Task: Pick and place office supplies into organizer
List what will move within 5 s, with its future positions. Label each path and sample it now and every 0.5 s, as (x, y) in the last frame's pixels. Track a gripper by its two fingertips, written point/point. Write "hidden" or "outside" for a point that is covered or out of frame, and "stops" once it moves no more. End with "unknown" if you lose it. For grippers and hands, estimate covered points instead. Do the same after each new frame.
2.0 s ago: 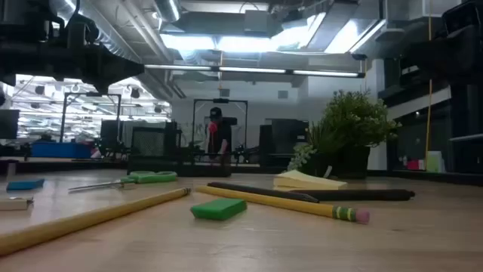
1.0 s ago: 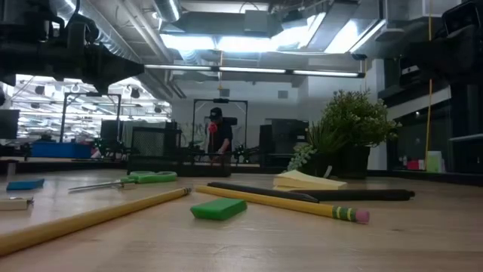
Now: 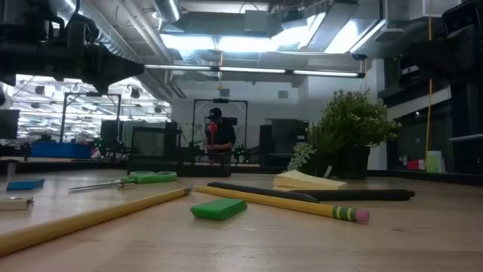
robot's left gripper: (144, 70)/(144, 70) (144, 70)/(144, 70) (144, 70)/(144, 70) (144, 70)/(144, 70) (144, 70)/(144, 70) (144, 71)/(144, 70) (144, 72)/(144, 72) (143, 56)/(143, 56) (140, 54)/(140, 54) (146, 71)/(146, 71) (158, 68)/(158, 68)
robot's right gripper: (406, 48)/(405, 48) (406, 48)/(405, 48) (406, 48)/(405, 48) (406, 48)/(405, 48) (406, 48)/(405, 48) (406, 48)/(405, 49) (406, 48)/(405, 49) (387, 50)/(387, 50) (366, 38)/(366, 38) (349, 46)/(349, 47) (339, 65)/(339, 65)

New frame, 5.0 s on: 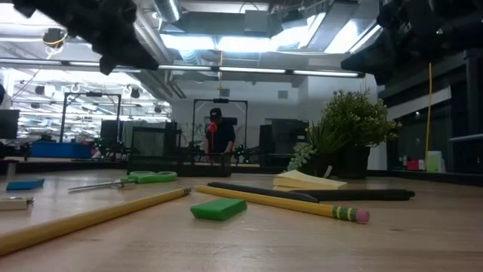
green-handled scissors: (132, 179) (132, 179) (132, 179) (132, 179) (132, 179) (132, 179) (132, 179) (132, 179) (132, 179) (137, 176) (142, 173)
robot's left gripper: (158, 68)/(158, 68) (168, 70)/(168, 70) (160, 84)/(160, 84) (163, 105)/(164, 105) (156, 111)/(168, 107) (146, 140)/(163, 138) (147, 167)/(166, 166) (150, 167)/(168, 166) (145, 173)/(163, 174) (143, 181)/(160, 183) (148, 181)/(155, 182)
robot's right gripper: (339, 65)/(339, 65) (340, 68)/(340, 68) (341, 69)/(341, 69) (344, 77)/(344, 78) (344, 77)/(344, 78) (344, 77)/(343, 78) (344, 77)/(343, 78) (344, 78)/(344, 79) (345, 80)/(344, 80) stops

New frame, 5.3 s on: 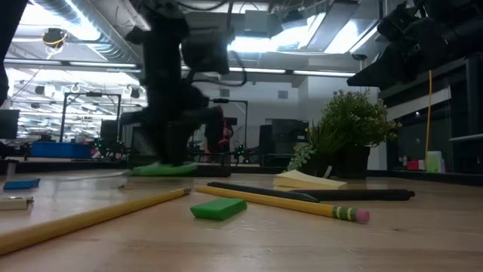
green-handled scissors: (145, 172) (181, 119) (193, 67) (166, 55) (156, 64) (155, 71) (159, 84) (161, 103) (164, 115) (167, 122) (170, 129)
robot's left gripper: (172, 167)/(178, 168) (215, 108)/(220, 109) (209, 37)/(215, 38) (171, 26)/(178, 25) (160, 40)/(167, 40) (156, 47)/(162, 47) (162, 61)/(168, 62) (165, 77)/(171, 78) (171, 94)/(177, 96) (170, 102)/(178, 105) (172, 104)/(182, 107)
robot's right gripper: (346, 82)/(345, 83) (346, 84)/(346, 84) (347, 85)/(346, 85) (345, 79)/(345, 80) (342, 70)/(341, 71) (342, 70)/(341, 71) (342, 71)/(342, 72) (343, 74)/(342, 74) stops

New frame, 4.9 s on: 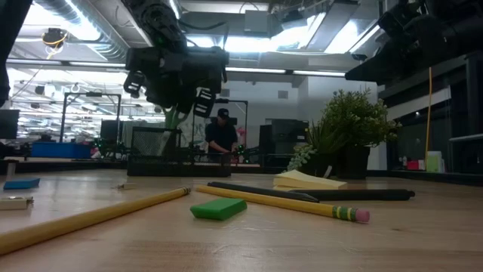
robot's left gripper: (172, 104)/(181, 107) (170, 108)/(183, 113) (171, 97)/(186, 103) (172, 64)/(187, 68) (177, 34)/(185, 36) (180, 12)/(181, 11) (142, 15)/(142, 15) (128, 26)/(128, 26) (55, 72)/(55, 72) (28, 94)/(29, 94) (33, 107)/(51, 109)
robot's right gripper: (344, 76)/(343, 76) (344, 77)/(344, 77) (345, 78)/(345, 79) (346, 79)/(345, 80) (348, 68)/(347, 69) (356, 47)/(354, 48) (356, 48)/(355, 49) (356, 49)/(355, 50) (357, 51)/(355, 52) (357, 51)/(355, 52) (355, 46)/(354, 46)

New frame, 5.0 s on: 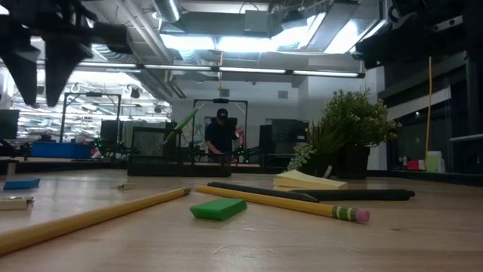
blue eraser: (22, 184) (22, 184) (22, 184) (22, 184) (18, 182) (14, 180) (10, 178) (8, 179) (5, 179) (57, 152) (108, 125)
robot's left gripper: (33, 107)/(51, 109) (16, 140)/(52, 144) (12, 152)/(49, 156) (12, 169)/(47, 171) (14, 181)/(50, 182) (14, 182)/(50, 183) (7, 182)/(44, 183) outside/(8, 184) (5, 183)/(8, 183) (74, 143)/(75, 143) (130, 93)/(131, 93)

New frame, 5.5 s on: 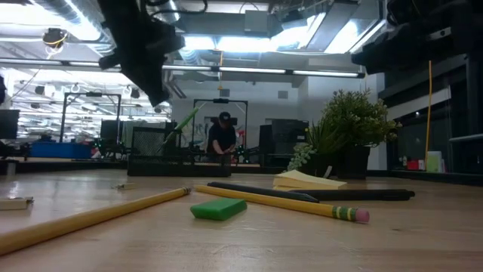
blue eraser: (159, 98) (157, 113) (155, 128) (153, 144) (151, 156) (151, 159) hidden hidden hidden hidden hidden
robot's left gripper: (158, 101)/(159, 101) (152, 112)/(153, 112) (147, 135)/(147, 135) (156, 144)/(157, 144) (152, 158)/(153, 159) (151, 158)/(154, 159) (171, 137)/(173, 138) (180, 101)/(180, 101) (175, 57)/(176, 57) (160, 46)/(160, 46) (154, 45)/(154, 45)
robot's right gripper: (351, 59)/(350, 59) (351, 60)/(350, 61) (352, 64)/(351, 64) (353, 64)/(352, 65) (353, 65)/(352, 66) (353, 65)/(352, 66) (353, 65)/(352, 66) (353, 64)/(352, 65) (360, 32)/(359, 33) (352, 33)/(347, 38) (361, 45)/(335, 70)

